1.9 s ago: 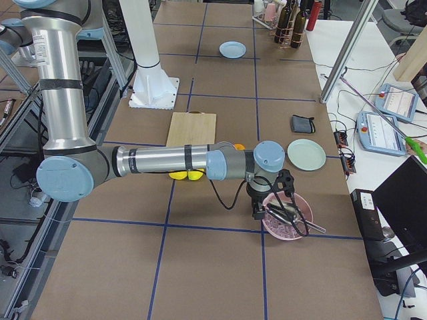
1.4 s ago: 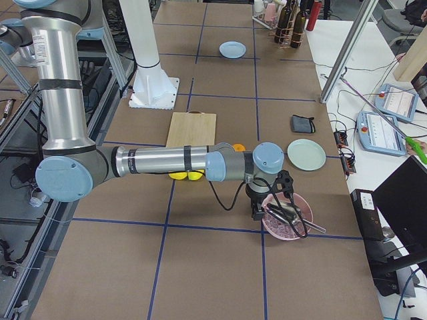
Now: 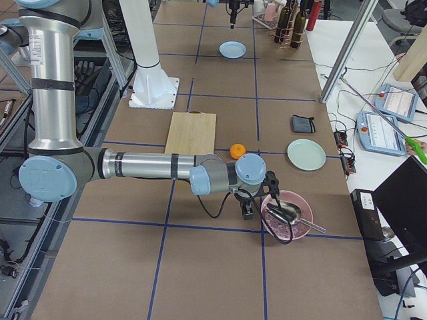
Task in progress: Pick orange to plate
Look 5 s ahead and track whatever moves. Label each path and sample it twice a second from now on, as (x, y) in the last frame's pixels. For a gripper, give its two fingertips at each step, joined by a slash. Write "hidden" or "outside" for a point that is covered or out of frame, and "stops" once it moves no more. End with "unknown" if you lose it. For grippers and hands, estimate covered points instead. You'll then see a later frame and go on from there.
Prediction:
light blue plate: (232, 49) (232, 49) (232, 49) (232, 50) (232, 51) (237, 59) (233, 79) (230, 91) (228, 95) stops
robot's left gripper: (234, 24)/(232, 28) (233, 36)/(232, 40) (233, 40)/(231, 44) (232, 43)/(231, 46) (232, 45)/(232, 46) (239, 54)/(239, 54) (228, 81)/(228, 81) (225, 86)/(225, 86) (227, 83)/(228, 85) (230, 77)/(231, 80) (230, 77)/(232, 79)
robot's right gripper: (240, 191)/(245, 213) (239, 192)/(243, 214) (238, 192)/(242, 215) (238, 192)/(243, 215) (239, 192)/(243, 214) (240, 186)/(244, 208) (240, 183)/(245, 206) (239, 181)/(244, 203) (242, 155)/(245, 175) (245, 135)/(245, 151) (238, 138)/(239, 152)

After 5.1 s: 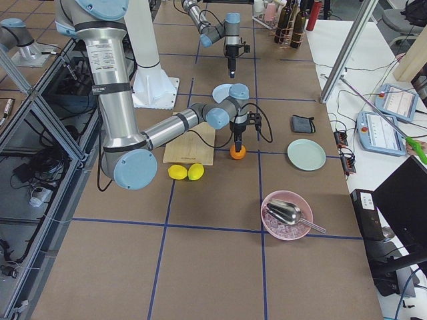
orange: (238, 151) (238, 151) (238, 151) (239, 147) (242, 138) (242, 111) (238, 105) (233, 98) (230, 93) stops
robot's left gripper: (230, 76)/(232, 79) (230, 76)/(232, 79) (231, 72)/(232, 74) (236, 54)/(237, 54) (240, 34)/(239, 36) (242, 25)/(237, 29) (241, 24)/(237, 28) (241, 24)/(237, 28) (241, 25)/(237, 29) (242, 20)/(239, 24) (246, 3)/(242, 8)
robot's right gripper: (237, 138)/(238, 152) (236, 141)/(237, 155) (236, 145)/(237, 158) (236, 147)/(237, 159) (241, 135)/(241, 146) (238, 99)/(236, 110) (230, 88)/(227, 98) (230, 89)/(227, 98) (229, 89)/(227, 99) (229, 81)/(226, 94) (240, 101)/(238, 117)

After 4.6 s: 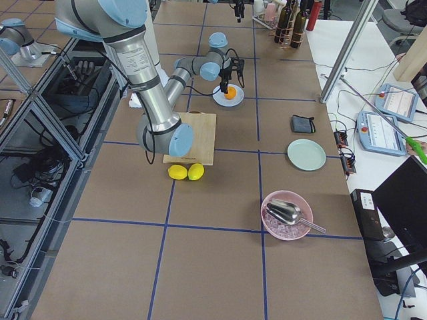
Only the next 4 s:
robot's left gripper: (243, 16)/(240, 21) outside/(242, 4) outside outside outside outside outside/(234, 2) stops
robot's right gripper: (231, 82)/(227, 95) (244, 116)/(243, 133) (250, 171)/(254, 192) (246, 185)/(251, 207) stops

